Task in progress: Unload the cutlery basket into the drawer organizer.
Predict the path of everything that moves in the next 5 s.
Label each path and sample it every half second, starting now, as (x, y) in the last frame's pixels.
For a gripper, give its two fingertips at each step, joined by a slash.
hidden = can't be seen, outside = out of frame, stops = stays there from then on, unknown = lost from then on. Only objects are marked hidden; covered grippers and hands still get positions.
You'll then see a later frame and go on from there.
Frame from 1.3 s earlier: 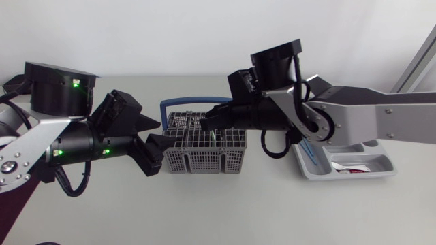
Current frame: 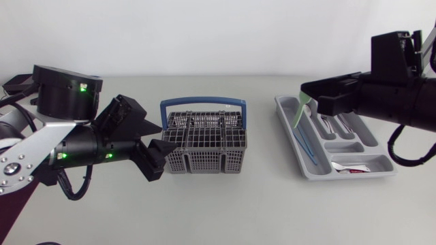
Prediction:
light green plastic spoon: (300, 110) (327, 135) (354, 160) hidden hidden hidden hidden hidden hidden (358, 167) (358, 167)
robot's left gripper: (162, 135)/(182, 157) (161, 136)/(181, 159) (156, 135)/(177, 156) (156, 134)/(177, 156) (155, 135)/(176, 157) (155, 135)/(176, 157) (158, 137)/(177, 156) (172, 139)/(177, 143) (177, 141)/(180, 144) (176, 136)/(179, 138) (163, 127)/(167, 130)
robot's right gripper: (301, 89)/(301, 89) (346, 106)/(346, 106) (357, 135)/(357, 135) (351, 157)/(351, 157) (342, 164)/(352, 159) (330, 154)/(353, 141) (274, 136)/(283, 129) (236, 138)/(237, 137) (233, 139)/(233, 139) (241, 139)/(241, 139) (259, 122)/(259, 122)

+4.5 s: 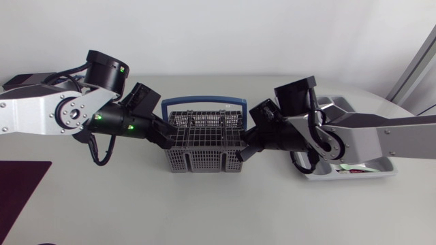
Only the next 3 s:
robot's left gripper: (176, 136)/(179, 138) (163, 127)/(167, 130) (134, 122)/(149, 134) (95, 130)/(123, 146) (69, 140)/(104, 156) (61, 149)/(98, 156) unknown
robot's right gripper: (241, 139)/(241, 139) (259, 122)/(259, 122) (290, 128)/(308, 118) (325, 138)/(364, 123) (340, 145)/(382, 132) (342, 149)/(383, 145) unknown

